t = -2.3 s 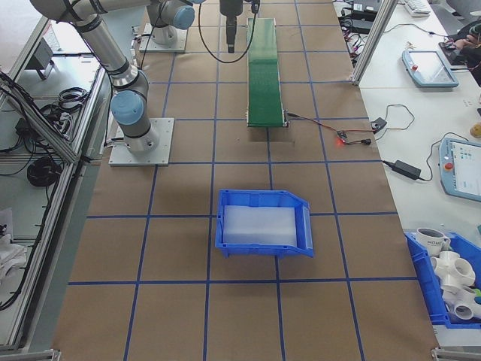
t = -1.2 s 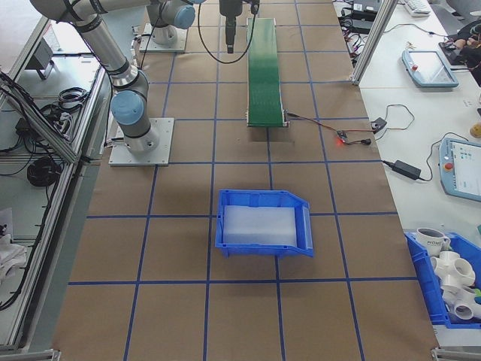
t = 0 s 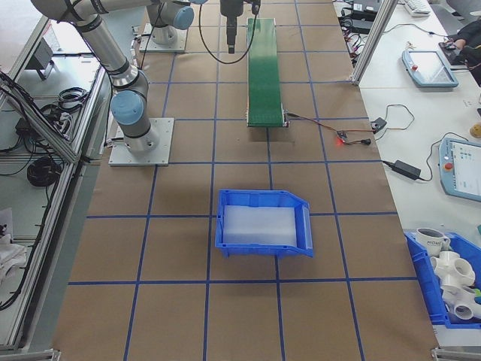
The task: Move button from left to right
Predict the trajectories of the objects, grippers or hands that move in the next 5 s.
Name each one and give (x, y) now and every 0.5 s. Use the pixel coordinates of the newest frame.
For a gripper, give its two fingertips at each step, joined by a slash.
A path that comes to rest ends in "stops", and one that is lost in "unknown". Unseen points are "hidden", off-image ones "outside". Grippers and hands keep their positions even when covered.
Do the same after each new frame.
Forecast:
robot's left gripper: outside outside outside (268, 16)/(268, 16) (266, 21)/(266, 21) (263, 24)/(263, 24) (262, 25)/(263, 25) (257, 26)/(268, 26) (254, 22)/(270, 23) (255, 18)/(270, 20) outside/(271, 7)
robot's right gripper: (234, 41)/(232, 54) (234, 42)/(232, 55) (233, 42)/(232, 54) (237, 49)/(235, 61) (251, 60)/(248, 72) (260, 67)/(259, 79) (257, 70)/(261, 82) (256, 71)/(260, 85) (260, 73)/(262, 88) stops

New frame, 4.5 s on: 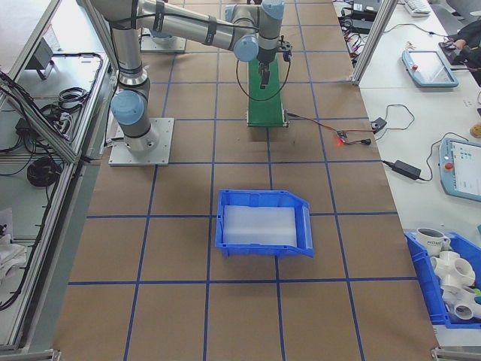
green push button: hidden hidden hidden hidden hidden hidden hidden hidden (263, 101) (260, 150) (261, 190)
robot's left gripper: (255, 17)/(270, 20) outside/(271, 6) outside outside outside outside stops
robot's right gripper: (261, 74)/(263, 88) (260, 75)/(262, 91) (263, 71)/(260, 87) (262, 69)/(259, 86) (262, 61)/(259, 77) (263, 68)/(263, 77) (261, 84)/(261, 84) (268, 87)/(268, 87) (262, 100)/(262, 100) (258, 143)/(258, 143) (260, 203)/(262, 204)

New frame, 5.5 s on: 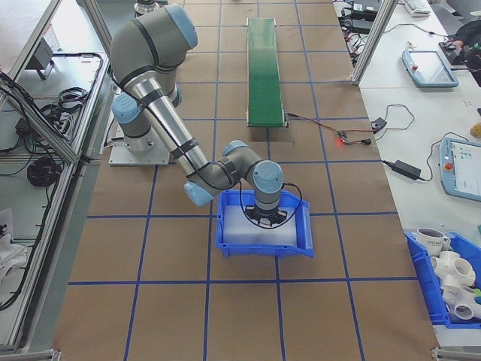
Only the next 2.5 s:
robot's right gripper: (257, 221)/(274, 224) (253, 223)/(276, 227) (244, 194)/(268, 202) (245, 132)/(267, 144) (263, 64)/(279, 76) (257, 33)/(265, 47)

